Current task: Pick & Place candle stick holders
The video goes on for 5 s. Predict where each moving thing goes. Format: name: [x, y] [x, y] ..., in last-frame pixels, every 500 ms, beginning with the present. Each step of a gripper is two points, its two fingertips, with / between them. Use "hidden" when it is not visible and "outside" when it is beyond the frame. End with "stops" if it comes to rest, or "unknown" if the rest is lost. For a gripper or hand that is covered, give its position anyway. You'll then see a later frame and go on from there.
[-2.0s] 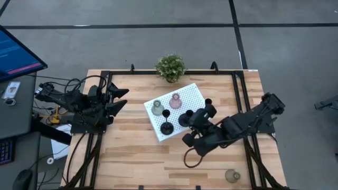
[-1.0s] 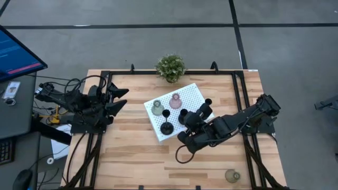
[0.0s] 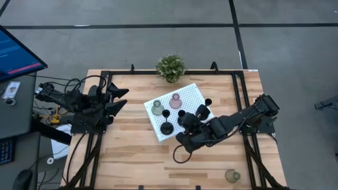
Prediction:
right gripper: [181, 119]/[184, 117] [182, 117]/[185, 115] [182, 115]/[186, 113] [182, 116]/[188, 113] [182, 118]/[191, 113] [183, 122]/[194, 115] [194, 133]/[204, 124] [231, 161]/[236, 151] [240, 180]/[242, 169] [238, 179]/[240, 170] [236, 179]/[239, 171]

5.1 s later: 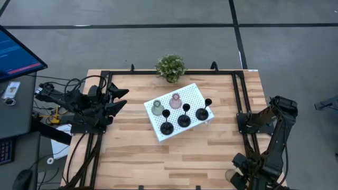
green glass candlestick holder: [232, 176] [230, 173] [228, 171] [227, 169] hidden [223, 154] [232, 161] [246, 176] hidden [216, 60] [205, 69]
left gripper: [129, 90]/[127, 101] [129, 90]/[127, 101] [129, 90]/[127, 101] [129, 90]/[127, 101] [129, 90]/[127, 101] [129, 90]/[127, 100] [129, 89]/[127, 99] [129, 87]/[128, 97] [128, 85]/[128, 93] [127, 83]/[128, 91] [126, 81]/[127, 88]
right gripper: [236, 179]/[238, 172] [234, 176]/[236, 170] [231, 174]/[234, 168] [230, 169]/[233, 164] [234, 157]/[235, 151] [232, 150]/[230, 145] [246, 155]/[239, 149] [260, 175]/[251, 173] [254, 166]/[247, 165] [225, 70]/[227, 64] [211, 73]/[211, 69]

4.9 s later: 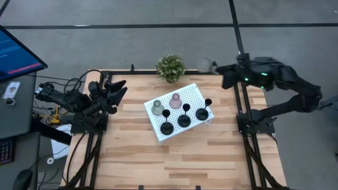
green glass candlestick holder: [208, 66] [193, 80] [191, 89] [191, 91] stops
left gripper: [126, 81]/[127, 88] [126, 81]/[127, 88] [125, 79]/[126, 86] [125, 79]/[126, 85] [125, 79]/[126, 85] [125, 79]/[126, 85] [125, 79]/[126, 85] [125, 79]/[126, 85] [124, 79]/[126, 85] [115, 77]/[116, 82] [102, 80]/[103, 81]
right gripper: [214, 71]/[215, 67] [199, 81]/[198, 77] [195, 88]/[192, 84] [193, 90]/[190, 85] [193, 90]/[190, 85] [194, 90]/[190, 86] [195, 91]/[190, 88] [195, 90]/[189, 86] [196, 89]/[188, 84] [209, 84]/[203, 77] [227, 83]/[229, 78]

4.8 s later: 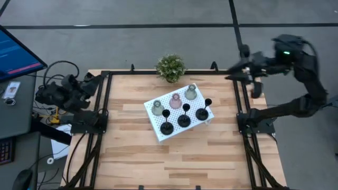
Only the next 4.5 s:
left gripper: [101, 75]/[102, 77] [104, 86]/[104, 87] [109, 94]/[109, 95] [118, 101]/[118, 102] [126, 110]/[126, 111] [128, 116]/[128, 117] [130, 123]/[130, 124] stops
right gripper: [224, 78]/[227, 72] [232, 90]/[232, 87] [228, 93]/[228, 92] [222, 96]/[222, 95] [216, 99]/[216, 98] [214, 100]/[214, 99] stops

